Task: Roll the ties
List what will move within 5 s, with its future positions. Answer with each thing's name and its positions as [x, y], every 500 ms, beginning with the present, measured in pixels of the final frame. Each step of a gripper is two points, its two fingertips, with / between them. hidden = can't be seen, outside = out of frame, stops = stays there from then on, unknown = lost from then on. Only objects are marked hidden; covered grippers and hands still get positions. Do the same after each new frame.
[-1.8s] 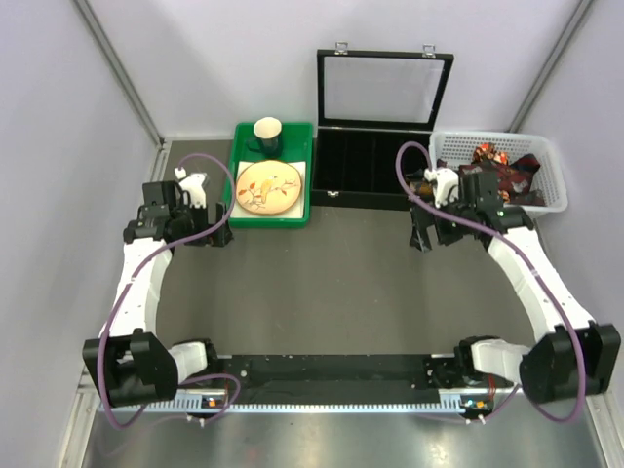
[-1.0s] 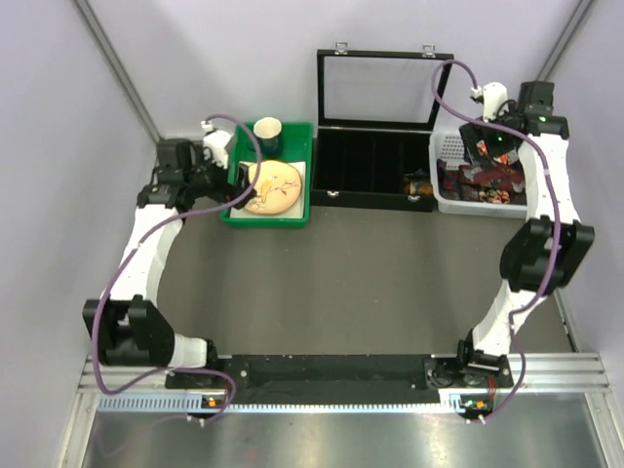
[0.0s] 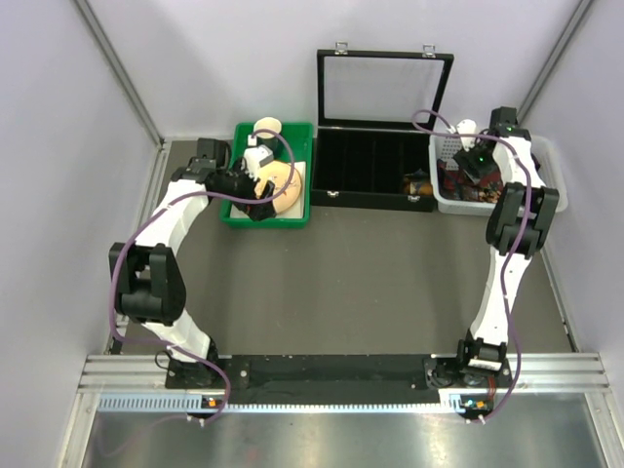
dark red patterned tie: [497, 177] [507, 163] [518, 149] [522, 117] [516, 124] [515, 187] [475, 241] [430, 271] [416, 276] stops
robot's left gripper: [257, 196]/[275, 214] [257, 197]/[276, 214] [256, 194]/[276, 211] [255, 185]/[276, 202] [253, 177]/[275, 197] [256, 181]/[276, 201] [252, 189]/[274, 205] [250, 199]/[273, 215] [347, 201]/[356, 225] [367, 224]/[379, 244] [317, 206]/[333, 227]
robot's right gripper: [471, 181]/[484, 170] [483, 176]/[483, 176] [528, 117]/[528, 117] [538, 67]/[538, 67] [520, 83]/[520, 83] [528, 152]/[528, 152] [417, 232]/[417, 232] [361, 292]/[371, 264] [475, 247]/[496, 238] [456, 245]/[475, 244] [439, 249]/[455, 249]

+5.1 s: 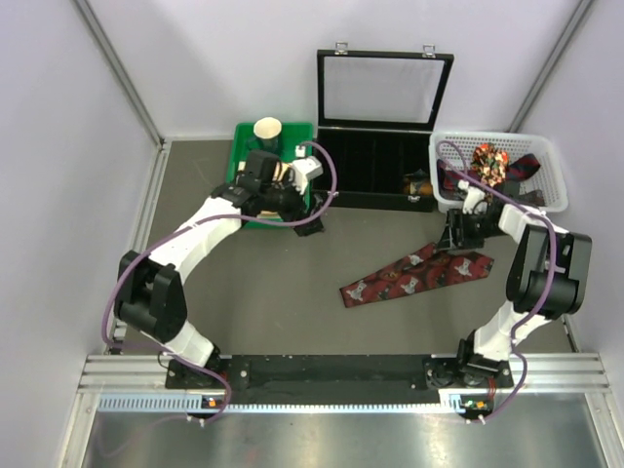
dark red patterned tie: [416, 276] [398, 278] [384, 280] [386, 280] [386, 280] [386, 280] [386, 279] [389, 273] [405, 263] [413, 256] [401, 247]
robot's left gripper: [308, 208]/[325, 228] [266, 202]/[287, 219] [190, 195]/[221, 198] [246, 220]/[263, 236] [284, 237]/[294, 253] [293, 240]/[300, 260] [301, 251]/[304, 279] [313, 246]/[316, 273] [319, 236]/[320, 267] [329, 259]/[325, 277] [286, 232]/[286, 233]
robot's right gripper: [438, 248]/[451, 248] [407, 223]/[407, 223] [289, 237]/[290, 233] [411, 230]/[417, 213] [439, 259]/[437, 243] [442, 270]/[439, 261] [444, 263]/[444, 263] [454, 248]/[454, 248] [473, 239]/[473, 239] [479, 231]/[479, 231] [496, 194]/[496, 194]

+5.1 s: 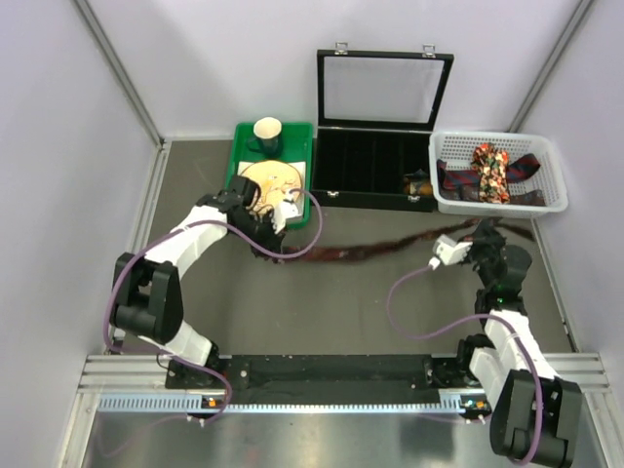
dark red patterned tie: [398, 245] [387, 271] [376, 272] [380, 273] [382, 273] [392, 272] [407, 269] [420, 266] [425, 264] stops
robot's left gripper: [282, 253]/[282, 255] [282, 262]/[283, 264] [263, 248]/[273, 270] [270, 244]/[272, 273] [279, 246]/[279, 275] [276, 228]/[282, 258] [274, 217]/[288, 244] [321, 248]/[323, 278] [337, 258]/[337, 283] [337, 263]/[337, 280] [306, 244]/[309, 268]
robot's right gripper: [483, 220]/[483, 220] [461, 256]/[461, 256] [466, 284]/[463, 258] [473, 272]/[481, 248] [495, 269]/[511, 259] [500, 276]/[500, 276] [541, 249]/[541, 249] [532, 228]/[550, 219] [483, 181]/[517, 171] [431, 218]/[453, 213] [394, 238]/[407, 237]

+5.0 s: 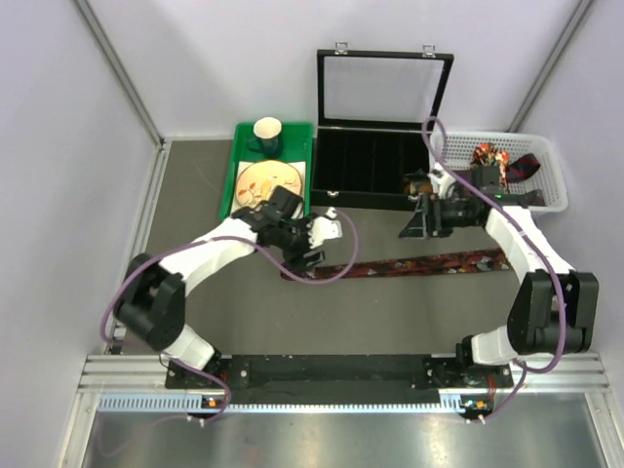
robot's left gripper: [309, 246]/[312, 269] [288, 251]/[290, 274] [283, 264]/[284, 279] [289, 266]/[289, 276] [300, 264]/[300, 271] [323, 264]/[323, 270] [328, 264]/[328, 270] [328, 264]/[328, 270] [326, 258]/[328, 278] [321, 258]/[323, 283] [322, 266]/[322, 278]
robot's right gripper: [398, 235]/[412, 235] [362, 256]/[367, 256] [345, 269]/[347, 269] [344, 272]/[345, 272] [342, 271]/[344, 271] [343, 257]/[350, 258] [333, 258]/[338, 261] [332, 263]/[333, 264] [336, 267]/[336, 267] [339, 269]/[339, 269] [340, 270]/[340, 270]

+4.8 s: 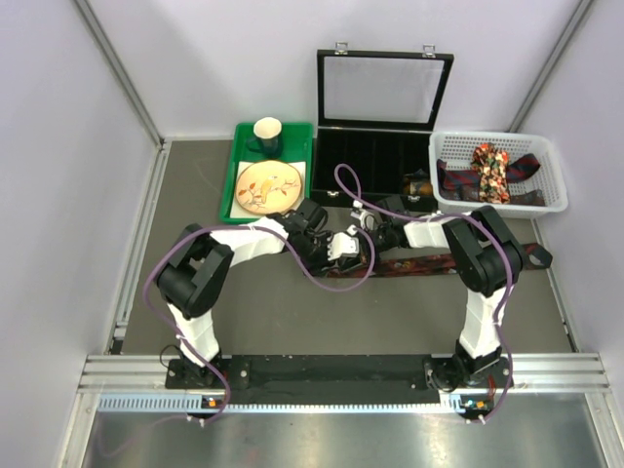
robot's left gripper: [325, 264]/[325, 276] [311, 261]/[312, 282] [306, 262]/[307, 280] [320, 262]/[319, 271] [337, 267]/[337, 275] [338, 269]/[338, 275] [338, 269]/[338, 275] [338, 267]/[338, 277] [318, 259]/[319, 282] [333, 261]/[333, 270] [350, 264]/[350, 273]

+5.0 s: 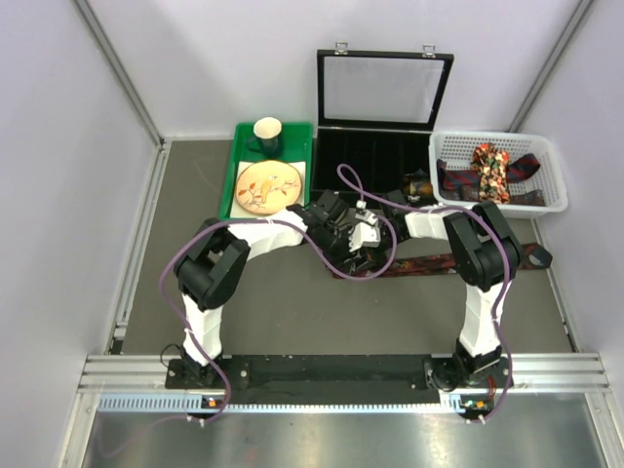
robot's left gripper: [349, 264]/[350, 274] [347, 267]/[347, 275] [347, 269]/[347, 275] [347, 269]/[347, 276] [344, 261]/[343, 280] [313, 234]/[320, 263] [333, 246]/[336, 273] [341, 261]/[342, 279] [344, 268]/[344, 272] [344, 267]/[345, 271] [353, 265]/[354, 274]
robot's right gripper: [349, 272]/[349, 272] [349, 271]/[350, 272] [357, 263]/[360, 265] [350, 266]/[353, 268] [354, 271]/[354, 271] [357, 271]/[357, 271] [358, 271]/[358, 271] [359, 272]/[359, 272] [358, 272]/[358, 272] [350, 273]/[350, 273] [351, 273]/[351, 273]

